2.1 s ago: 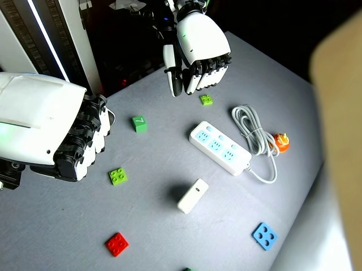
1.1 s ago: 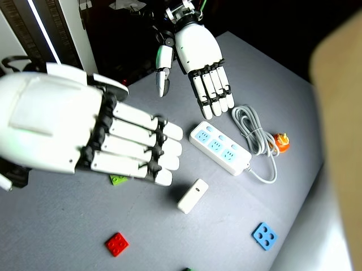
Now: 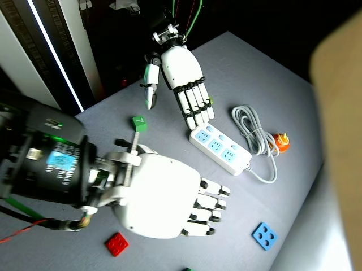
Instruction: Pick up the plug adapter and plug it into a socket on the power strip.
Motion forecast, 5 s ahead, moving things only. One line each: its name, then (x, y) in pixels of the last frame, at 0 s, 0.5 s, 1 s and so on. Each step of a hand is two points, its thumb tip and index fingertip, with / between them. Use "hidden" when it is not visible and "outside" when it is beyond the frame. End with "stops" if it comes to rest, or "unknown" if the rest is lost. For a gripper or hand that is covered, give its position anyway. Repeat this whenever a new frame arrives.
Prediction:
white plug adapter: hidden hidden hidden (193, 196) (193, 196) (193, 196) (193, 196) (194, 198) hidden hidden (228, 155)
left robot hand: (162, 159)/(229, 193) (177, 174)/(236, 197) (182, 181)/(235, 202) (185, 185)/(231, 207) (186, 187)/(227, 208) (187, 188)/(222, 207) (187, 189)/(215, 206) (194, 188)/(210, 197) (223, 175)/(241, 184) (226, 162)/(244, 172) (228, 149)/(247, 159)
right robot hand: (150, 108)/(193, 129) (154, 114)/(195, 133) (156, 118)/(196, 136) (157, 121)/(196, 139) stops

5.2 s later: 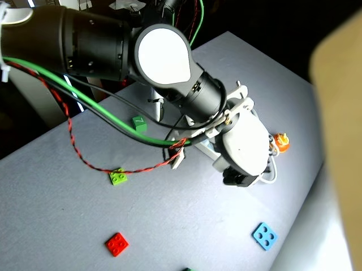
white plug adapter: (228, 155) (230, 152) (231, 151) (232, 151) (234, 151) (235, 154) (234, 153) (232, 152) (231, 152) (231, 152) (234, 149)
robot's right hand: (230, 162) (234, 155) (233, 156) (233, 155) (237, 158) (236, 159) (234, 156) stops

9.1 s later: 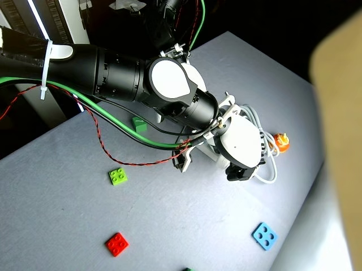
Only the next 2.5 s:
left robot hand: (229, 142)/(246, 152) (225, 140)/(250, 150) (222, 137)/(255, 147) (218, 134)/(259, 145) (174, 119)/(231, 145) (130, 103)/(203, 145)
right robot hand: (159, 122)/(196, 139) (160, 122)/(197, 139) (160, 122)/(197, 139) (161, 122)/(198, 139) (164, 113)/(201, 132) (167, 104)/(203, 125)

